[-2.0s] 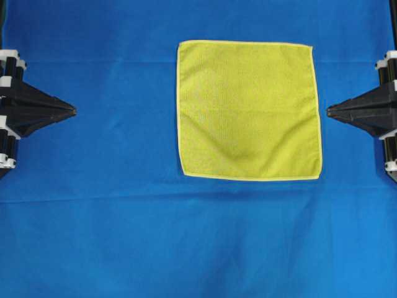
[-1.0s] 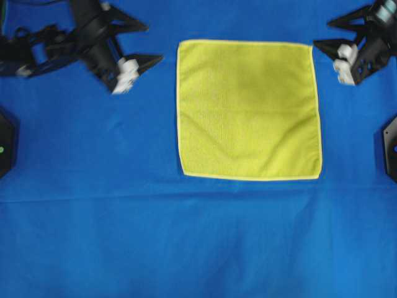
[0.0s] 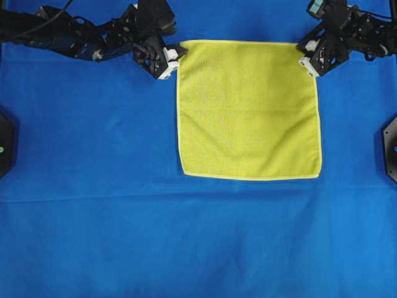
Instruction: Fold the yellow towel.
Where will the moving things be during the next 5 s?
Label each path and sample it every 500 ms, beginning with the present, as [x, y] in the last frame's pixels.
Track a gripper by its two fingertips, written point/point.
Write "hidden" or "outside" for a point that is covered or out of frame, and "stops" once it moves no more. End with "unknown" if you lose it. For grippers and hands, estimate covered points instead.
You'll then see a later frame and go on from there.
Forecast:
yellow towel: [249, 110] [249, 109] [251, 103] [251, 119] [252, 134] [250, 140] [250, 140] [250, 140] [250, 140] [250, 134] [250, 126]
robot's left gripper: [179, 27]/[192, 50] [185, 42]/[187, 46] [188, 29]/[190, 33] [192, 75]/[193, 80] [190, 141]/[190, 146] [189, 162]/[189, 167] [193, 149]/[190, 177] [197, 108]/[198, 135] [198, 91]/[200, 116] [194, 92]/[196, 108] [192, 104]/[193, 109]
robot's right gripper: [295, 52]/[311, 34] [300, 47]/[306, 40] [312, 34]/[319, 26] [310, 77]/[316, 68] [308, 143]/[312, 134] [309, 170]/[312, 160] [304, 181]/[313, 150] [303, 132]/[318, 103] [303, 119]/[320, 92] [303, 119]/[318, 96] [308, 112]/[314, 103]

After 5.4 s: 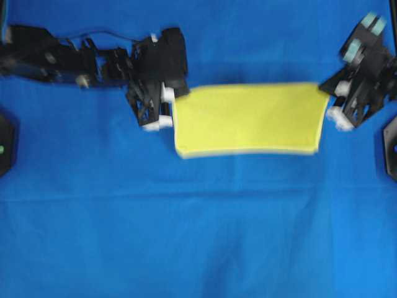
yellow towel: [249, 119] [253, 98] [259, 92] [241, 88] [241, 88] [263, 98] [257, 105] [244, 108] [236, 108] [226, 111] [220, 112]
robot's left gripper: [190, 86]/[190, 92] [188, 81]/[189, 87] [203, 123]/[203, 130] [235, 151]/[233, 158] [245, 153]/[244, 160] [286, 161]/[285, 168] [280, 168]/[279, 175] [230, 169]/[230, 175] [225, 169]/[224, 175] [214, 156]/[208, 189] [172, 110]/[169, 147]
robot's right gripper: [319, 91]/[325, 82] [326, 88]/[332, 77] [315, 42]/[323, 32] [255, 12]/[263, 2] [240, 5]/outside [275, 16]/[282, 6] [271, 30]/[278, 20] [218, 36]/[224, 26] [216, 36]/[222, 26] [215, 44]/[233, 15] [238, 42]/[256, 9]

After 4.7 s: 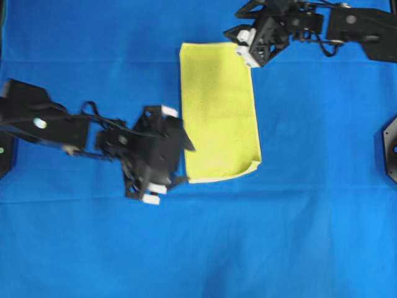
yellow towel: [220, 112] [220, 112] [220, 112] [220, 112] [220, 112] [220, 111] [221, 108] [221, 97] [221, 89] [222, 102] [222, 116]
robot's left gripper: [199, 147]/[192, 182] [148, 82]/[149, 120] [129, 72]/[132, 109] [148, 51]/[156, 86] [184, 32]/[195, 60] [184, 28]/[196, 51] [191, 41]/[193, 45] [191, 20]/[193, 24] [194, 11]/[196, 17] [186, 77]/[187, 83] [184, 127]/[184, 133]
robot's right gripper: [220, 39]/[239, 9] [257, 54]/[273, 19] [283, 77]/[296, 41] [268, 61]/[286, 29] [245, 56]/[264, 28] [237, 58]/[255, 34] [244, 52]/[251, 44] [248, 32]/[256, 23] [254, 23]/[262, 14] [256, 79]/[262, 68] [257, 117]/[261, 106]

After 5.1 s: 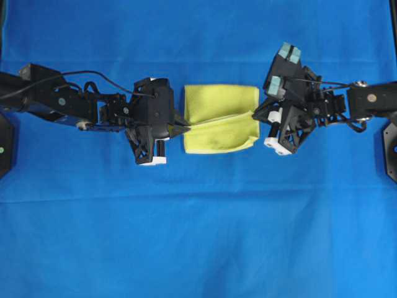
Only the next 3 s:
robot's left gripper: [185, 129]/[185, 134] [190, 135]/[190, 142] [194, 123]/[193, 151] [156, 104]/[154, 137] [82, 90]/[80, 126] [58, 100]/[56, 134] [58, 103]/[55, 136]
robot's right gripper: [256, 121]/[260, 110] [252, 128]/[256, 116] [250, 138]/[261, 108] [273, 129]/[282, 93] [330, 109]/[338, 69] [343, 125]/[347, 87] [340, 126]/[344, 89]

